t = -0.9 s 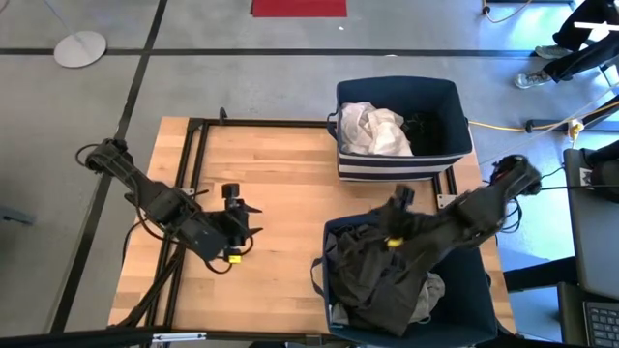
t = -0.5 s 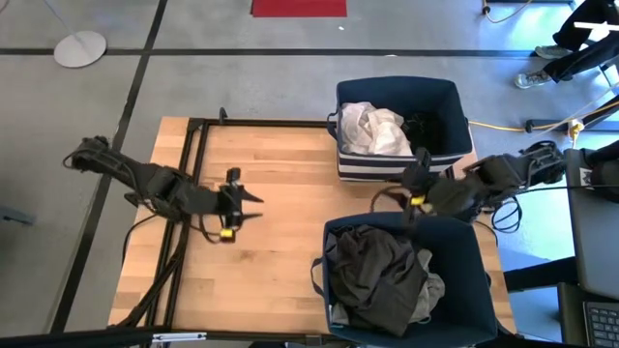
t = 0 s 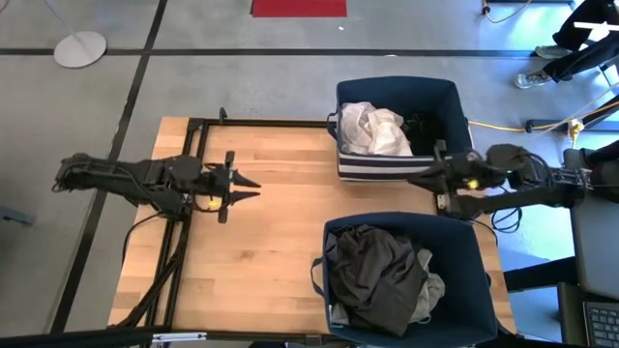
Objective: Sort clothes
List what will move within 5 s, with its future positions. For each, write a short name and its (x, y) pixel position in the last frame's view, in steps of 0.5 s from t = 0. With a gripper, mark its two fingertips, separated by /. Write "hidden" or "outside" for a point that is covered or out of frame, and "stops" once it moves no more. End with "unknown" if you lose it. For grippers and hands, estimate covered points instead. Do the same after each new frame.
robot's left gripper: (261, 188)/(261, 193) (263, 190)/(263, 195) (264, 193)/(263, 198) (264, 192)/(264, 197) (264, 192)/(264, 197) (264, 197)/(264, 202) (256, 198)/(256, 203) (250, 197)/(250, 201) (245, 195)/(245, 199) stops
robot's right gripper: (403, 180)/(402, 179) (412, 184)/(412, 184) (415, 174)/(415, 173) (404, 180)/(404, 180) (394, 198)/(394, 197) (388, 203)/(388, 202) stops

